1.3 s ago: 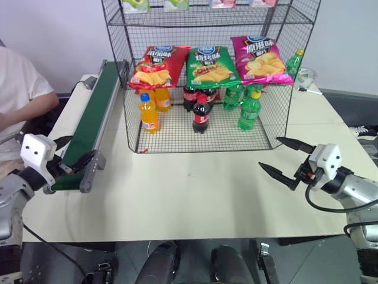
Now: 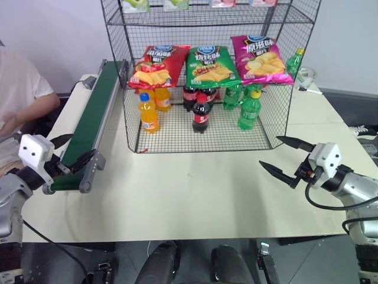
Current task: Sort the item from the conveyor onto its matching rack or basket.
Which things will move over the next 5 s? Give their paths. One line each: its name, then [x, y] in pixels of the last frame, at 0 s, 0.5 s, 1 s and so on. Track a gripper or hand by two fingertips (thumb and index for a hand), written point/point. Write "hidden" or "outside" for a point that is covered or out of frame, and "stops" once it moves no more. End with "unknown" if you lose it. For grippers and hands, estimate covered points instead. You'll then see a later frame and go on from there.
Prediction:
red chip bag: [158, 67] [158, 67] [107, 50] [87, 40] [101, 57] [98, 71] [95, 85] [90, 98] [83, 113] [76, 130] [68, 150]
left gripper: [73, 135]/[96, 150] [73, 133]/[95, 148] [72, 135]/[95, 148] [73, 137]/[96, 150] [69, 140]/[93, 154] [61, 147]/[86, 160] [52, 154]/[79, 167] [37, 163]/[62, 180] [23, 171]/[45, 189] [34, 176]/[54, 193] [40, 178]/[59, 194]
right gripper: [276, 137]/[259, 160] [274, 135]/[257, 159] [271, 135]/[255, 159] [268, 135]/[253, 159] [262, 136]/[247, 160] [249, 138]/[236, 162] [237, 140]/[224, 164] [219, 149]/[211, 175] [205, 156]/[200, 185] [203, 156]/[199, 185] [201, 157]/[198, 186]
hand on the left: [2, 121]/[0, 135] [9, 122]/[17, 132] [9, 124]/[19, 134] [5, 125]/[14, 136] [4, 125]/[11, 138] [2, 124]/[6, 137] [1, 123]/[1, 137] outside outside outside outside
hand on the right: outside [148, 70]/[155, 95] [79, 32]/[89, 49] [69, 25]/[75, 35] [105, 50]/[107, 60] outside outside outside outside outside outside

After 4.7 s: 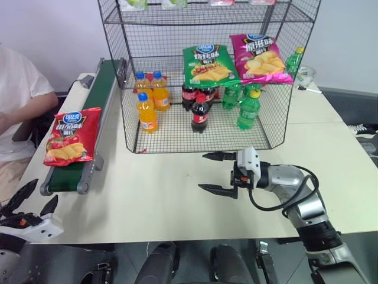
red chip bag: [73, 137] [64, 158] [55, 175] [49, 177] [53, 132] [111, 83] [146, 69] [141, 69] stops
left gripper: [38, 179]/[58, 195] [41, 178]/[60, 194] [43, 175]/[60, 194] [46, 181]/[49, 189] [51, 131]/[51, 138] [105, 83]/[104, 90] [144, 64]/[145, 70] [144, 64]/[145, 69] [141, 60]/[155, 69] [128, 83]/[148, 90] [115, 106]/[141, 111]
right gripper: [202, 156]/[198, 185] [201, 158]/[197, 187] [200, 158]/[197, 188] [202, 157]/[198, 186] [224, 131]/[209, 156] [247, 113]/[222, 133] [247, 107]/[221, 127] [243, 109]/[218, 130] stops

